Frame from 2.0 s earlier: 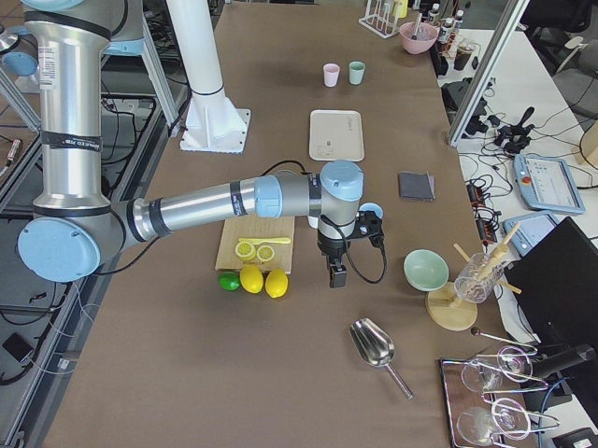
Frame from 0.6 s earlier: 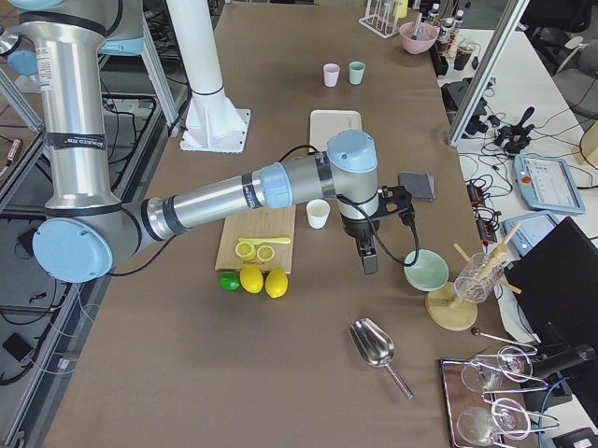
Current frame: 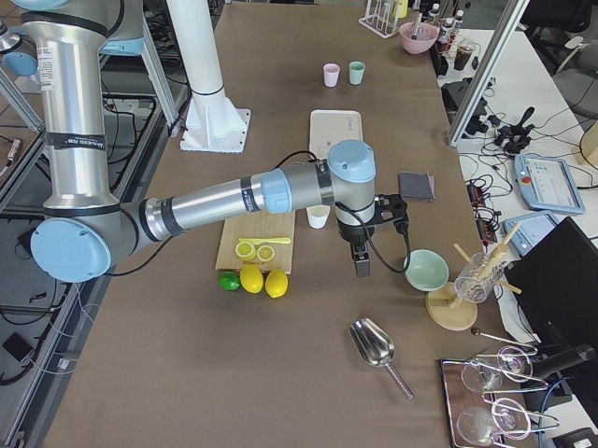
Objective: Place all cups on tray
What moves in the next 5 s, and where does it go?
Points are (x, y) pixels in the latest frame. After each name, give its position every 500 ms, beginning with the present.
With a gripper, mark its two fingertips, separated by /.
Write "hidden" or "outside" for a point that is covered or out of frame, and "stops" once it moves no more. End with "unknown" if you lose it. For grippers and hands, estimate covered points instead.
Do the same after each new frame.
green cup: (356, 73) (356, 73) (356, 73) (356, 73) (356, 79) (355, 89) (353, 100) (351, 110) stops
robot's left gripper: outside (363, 22)/(356, 28) (362, 45)/(357, 53) (360, 61)/(357, 67) (354, 71)/(354, 72) (358, 77)/(358, 77) (355, 96)/(355, 97) (352, 105)/(352, 105) (357, 95)/(355, 101) (368, 59)/(363, 68) (369, 49)/(364, 57)
robot's right gripper: (356, 243)/(362, 274) (359, 214)/(360, 241) (357, 206)/(357, 229) (357, 205)/(356, 229) (359, 206)/(359, 230) (358, 207)/(358, 231) (358, 210)/(358, 233) (358, 211)/(358, 235) (363, 211)/(363, 234) (377, 209)/(378, 232) (374, 210)/(374, 232)

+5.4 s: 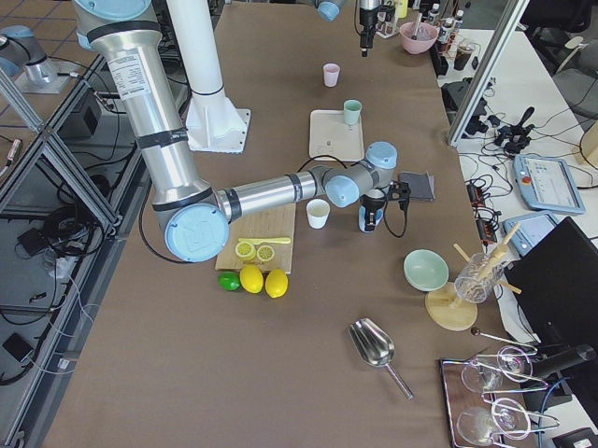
pink cup: (331, 75) (331, 75) (331, 75) (331, 75) (331, 75) (331, 75) (331, 75) (330, 76) (330, 78) (327, 87) (323, 101)
blue cup: (370, 217) (372, 194) (375, 170) (367, 148) (357, 141) (352, 144) stops
robot's left gripper: (370, 47)/(364, 56) (368, 42)/(363, 51) (358, 39)/(354, 48) (348, 47)/(343, 56) (345, 51)/(340, 60) (343, 52)/(338, 61) (336, 56)/(331, 66) (329, 70)/(327, 73) (330, 73)/(330, 73) (327, 83)/(326, 84) (324, 98)/(324, 99)
robot's right gripper: (367, 216)/(367, 230) (365, 218)/(364, 220) (373, 179)/(372, 180) (365, 148)/(365, 149) (350, 141)/(350, 142) (351, 137)/(345, 147) (361, 122)/(352, 139) (360, 137)/(354, 157) (350, 169)/(347, 191) (331, 200)/(327, 224) (329, 204)/(325, 228)

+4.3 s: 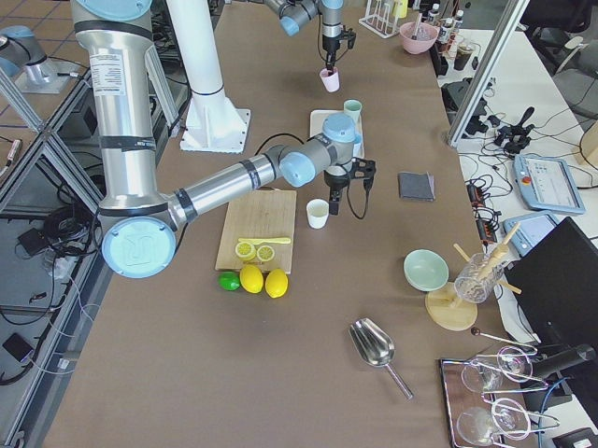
pink cup: (330, 79) (323, 97) (324, 104) (325, 109) (325, 109) (325, 109) (325, 109) hidden hidden hidden hidden
white cup: (318, 214) (318, 214) (318, 214) (318, 214) (318, 214) (322, 203) (327, 188) (326, 167) (325, 147) (325, 143) hidden
robot's left gripper: (331, 76)/(331, 76) (324, 93)/(324, 94) (325, 100)/(325, 102) (335, 81)/(332, 90) (345, 62)/(341, 71) (348, 54)/(343, 63) (353, 47)/(347, 56) (361, 37)/(353, 47) (364, 30)/(355, 40) (364, 28)/(356, 37) (366, 8)/(359, 19)
robot's right gripper: (338, 190)/(334, 213) (329, 204)/(325, 227) (327, 204)/(324, 227) (323, 205)/(319, 227) (317, 210)/(314, 229) (314, 219)/(313, 222) (326, 191)/(325, 192) (323, 153)/(323, 153) (323, 141)/(322, 142) (327, 134)/(323, 142) (343, 130)/(338, 147)

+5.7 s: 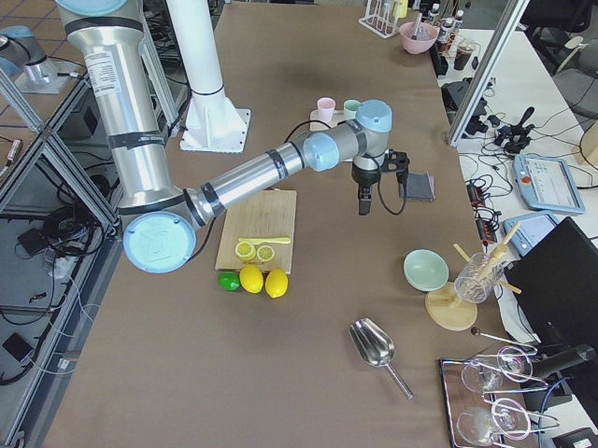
robot's right gripper: (362, 189)/(362, 213) (331, 266)/(331, 295) (320, 290)/(316, 321) (321, 289)/(317, 320) (322, 288)/(317, 319) stops

